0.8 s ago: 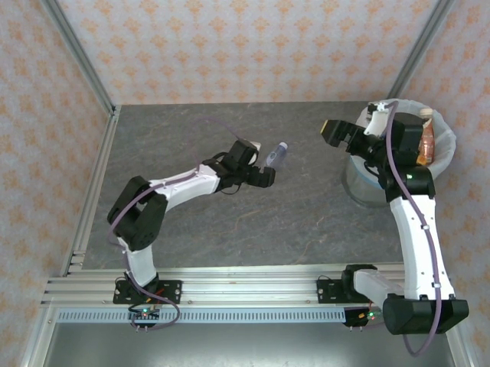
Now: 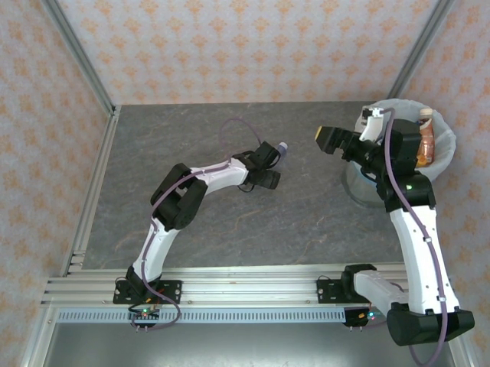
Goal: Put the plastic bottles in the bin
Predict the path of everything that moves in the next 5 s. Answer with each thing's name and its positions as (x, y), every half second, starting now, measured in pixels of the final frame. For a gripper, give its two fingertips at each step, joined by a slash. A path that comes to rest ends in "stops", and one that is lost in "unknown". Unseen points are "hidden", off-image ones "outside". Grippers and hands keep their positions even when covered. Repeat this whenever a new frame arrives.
clear plastic bottle with white cap: (276, 156) (274, 155) (272, 153) (275, 149) (278, 149) (279, 149) (281, 149) (282, 149) (283, 149) (293, 148) (317, 142)
left gripper: (264, 161)/(280, 174) (264, 163)/(277, 172) (260, 163)/(273, 172) (259, 163)/(274, 171) (260, 163)/(276, 172) (261, 163)/(279, 172) (261, 163)/(281, 172) (261, 163)/(281, 172) (261, 163)/(281, 173) (263, 161)/(284, 176) (253, 160)/(277, 174)
right gripper: (316, 133)/(328, 135) (315, 136)/(327, 138) (315, 131)/(327, 133) (307, 129)/(320, 130) (296, 128)/(309, 130) (287, 126)/(300, 130) (287, 124)/(297, 130) (292, 123)/(299, 130) (293, 122)/(301, 128) (304, 121)/(312, 128) (330, 116)/(338, 125)

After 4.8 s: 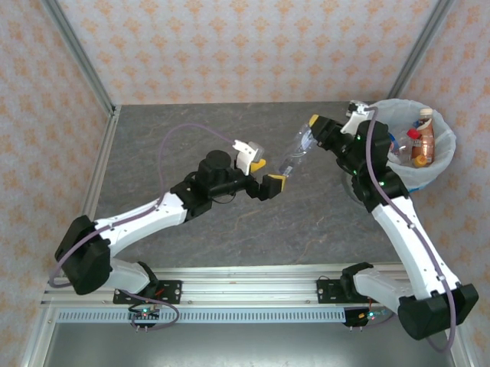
clear plastic bottle with white cap: (299, 147) (344, 135) (388, 123) (422, 114) (417, 119) (405, 128) (401, 132) (400, 133) (400, 133) (400, 133) (405, 134)
left gripper: (264, 161)/(285, 177) (236, 160)/(264, 170) (208, 160)/(243, 163) (185, 160)/(226, 157) (180, 161)/(222, 157) (177, 162)/(219, 158) (175, 162)/(217, 157) (158, 163)/(199, 154) (122, 164)/(164, 149) (129, 177)/(170, 168) (134, 177)/(171, 170)
right gripper: (311, 120)/(318, 128) (358, 110)/(366, 121) (406, 99)/(414, 115) (441, 92)/(450, 110) (428, 97)/(440, 114) (409, 104)/(425, 123) (398, 103)/(434, 132) (368, 111)/(406, 135) (301, 131)/(314, 133) (306, 170)/(319, 166) (310, 179)/(323, 174)

